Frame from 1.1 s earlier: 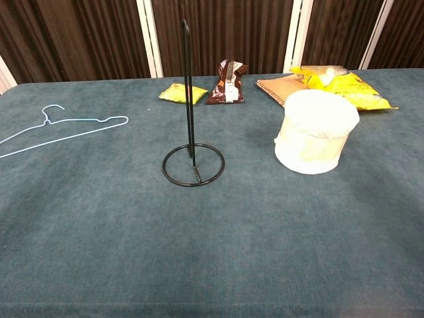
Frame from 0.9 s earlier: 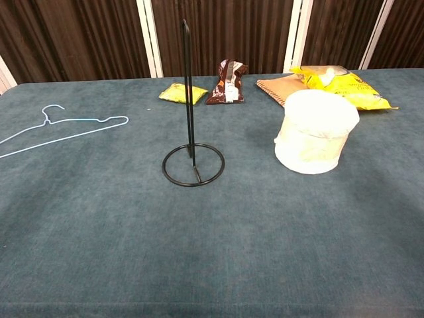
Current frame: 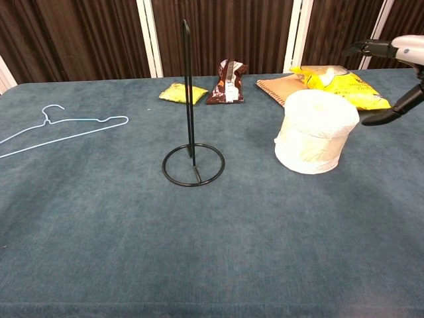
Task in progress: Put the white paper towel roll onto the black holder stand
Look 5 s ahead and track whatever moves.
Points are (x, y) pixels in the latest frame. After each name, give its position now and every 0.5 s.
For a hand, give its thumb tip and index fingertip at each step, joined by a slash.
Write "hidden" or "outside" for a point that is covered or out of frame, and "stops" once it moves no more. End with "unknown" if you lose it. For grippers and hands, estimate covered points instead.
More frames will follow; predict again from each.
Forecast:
white paper towel roll: (315, 131) (315, 131) (314, 132) (312, 125) (305, 81) (269, 21) (211, 0) (187, 12) (197, 41) (206, 65) (211, 136)
black wire holder stand: (192, 114) (192, 114) (192, 114) (192, 114) (192, 114) (192, 114) (192, 114) (193, 114) (195, 113) (210, 110) (211, 110)
five-fingered robot hand: (362, 123)/(342, 54) (346, 133)/(328, 76) (326, 140)/(312, 89) (317, 133)/(310, 85) (315, 84)/(312, 43) (286, 19)/(282, 0) (224, 0)/(219, 0) (194, 13)/(190, 0) (194, 46)/(193, 0) (205, 71)/(204, 11) (236, 55)/(235, 1)

